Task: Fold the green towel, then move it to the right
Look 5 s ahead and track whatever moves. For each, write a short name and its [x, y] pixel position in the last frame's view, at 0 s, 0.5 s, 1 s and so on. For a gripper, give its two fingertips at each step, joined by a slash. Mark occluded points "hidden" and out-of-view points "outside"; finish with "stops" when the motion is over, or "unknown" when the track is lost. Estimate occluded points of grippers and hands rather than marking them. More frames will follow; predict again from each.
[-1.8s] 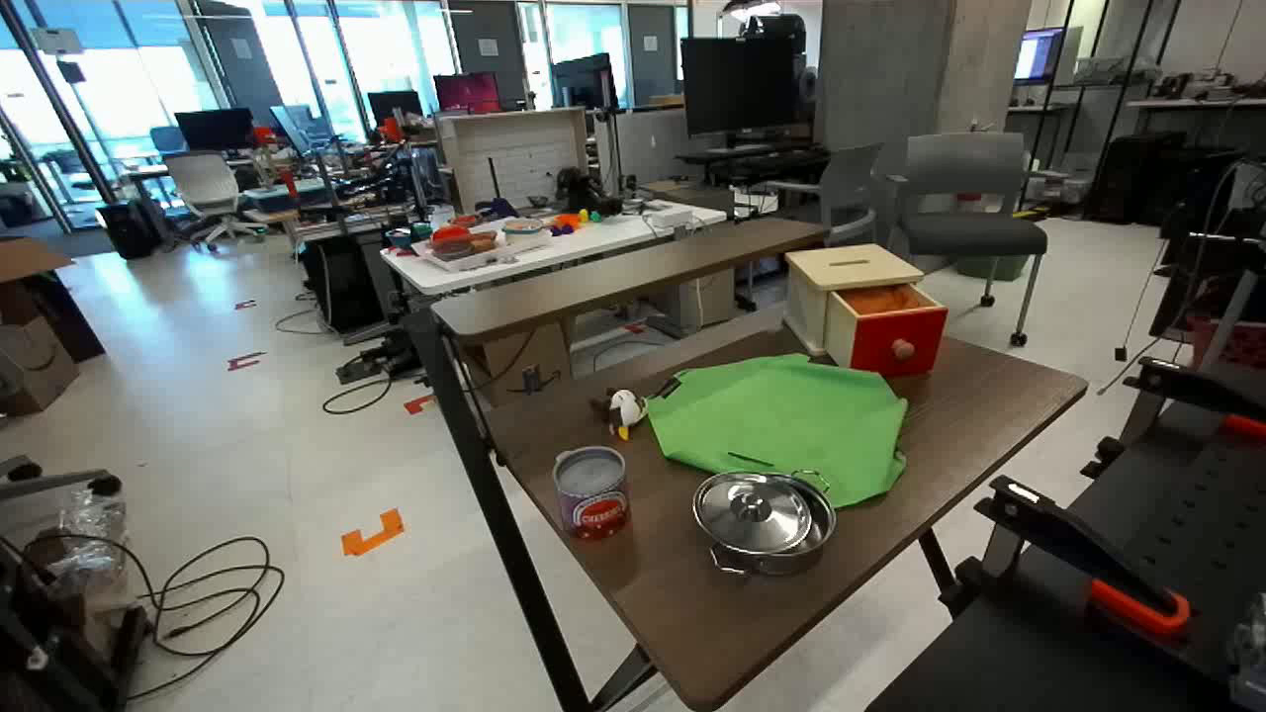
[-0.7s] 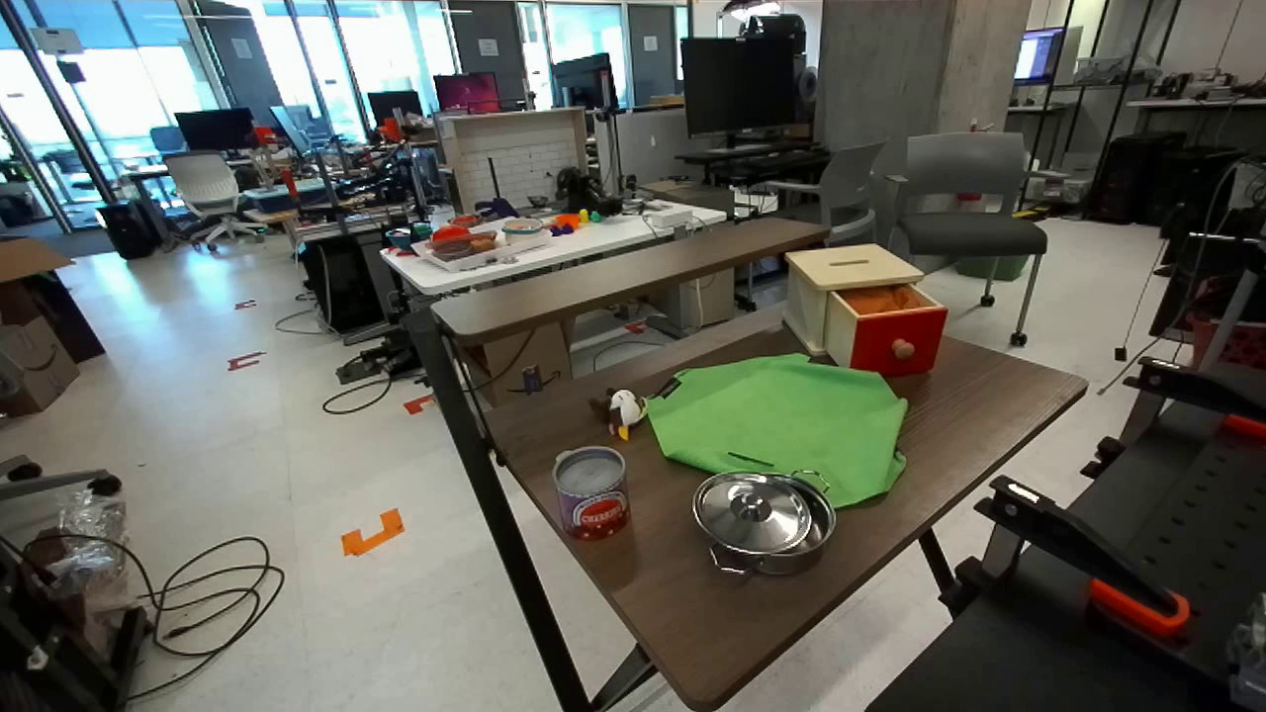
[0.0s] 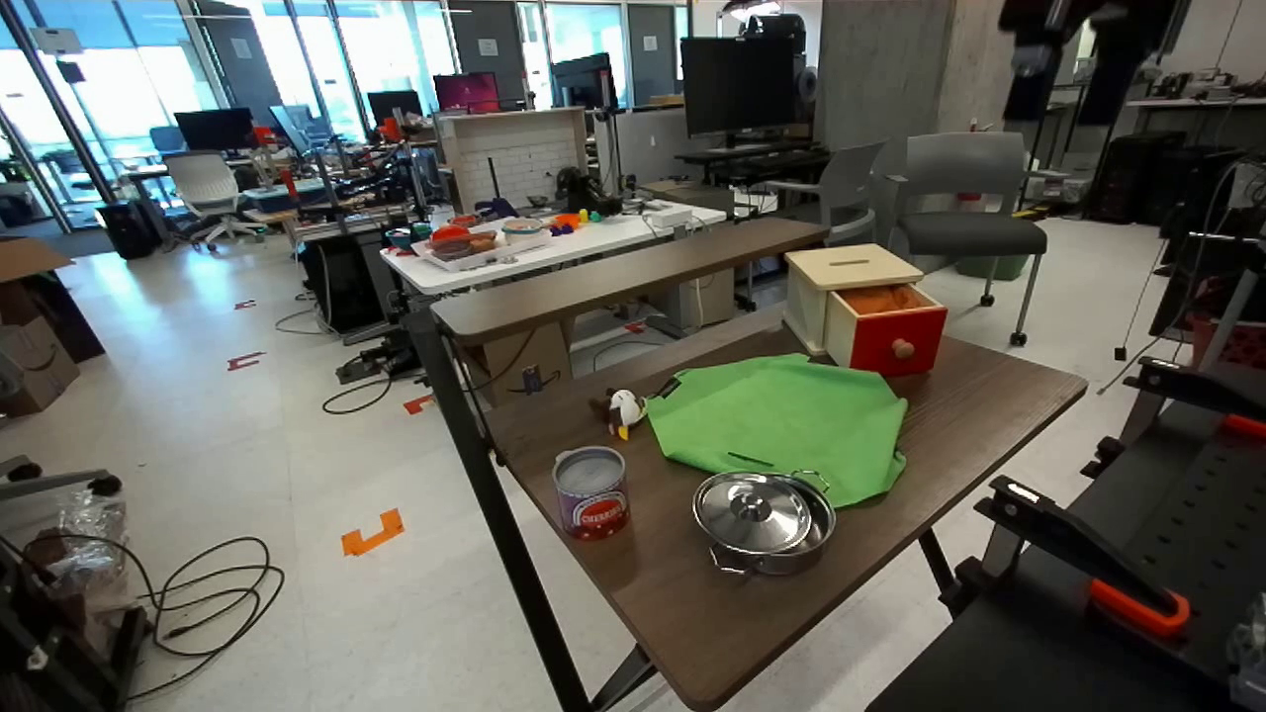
green towel: [779, 425] [779, 425] [779, 425] [779, 425] [779, 425] [778, 426] [776, 425] [768, 413] [760, 400] [759, 391] [783, 396]
gripper: [1095, 124]/[1028, 121] [999, 305]/[936, 325] [986, 308]/[924, 328] [912, 330]/[848, 347] [819, 386]/[752, 401] [787, 435]/[722, 451] [748, 471]/[702, 484] [713, 463]/[706, 465] [707, 397]/[704, 397] [764, 334]/[761, 334] [847, 355]/[845, 355]

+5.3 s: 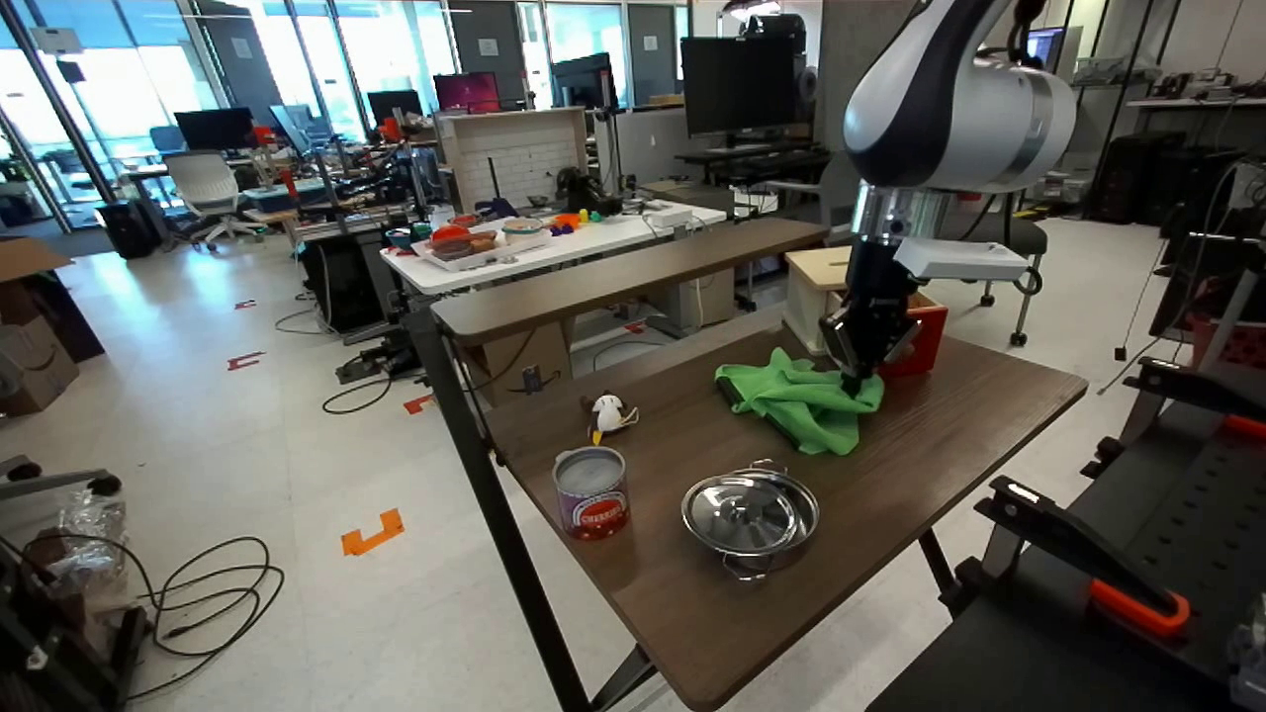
green towel: [799, 400] [789, 406] [791, 407] [791, 407] [793, 408] [799, 411] [809, 413] [831, 426] [866, 434] [903, 420] [941, 407]
gripper: [857, 394]/[853, 395] [845, 407]/[810, 415] [825, 351]/[761, 362] [819, 342]/[755, 355] [800, 375]/[743, 397] [792, 401]/[737, 424] [806, 408]/[755, 431] [831, 437]/[782, 465] [876, 458]/[829, 490] [931, 456]/[883, 486] [945, 414]/[895, 438]

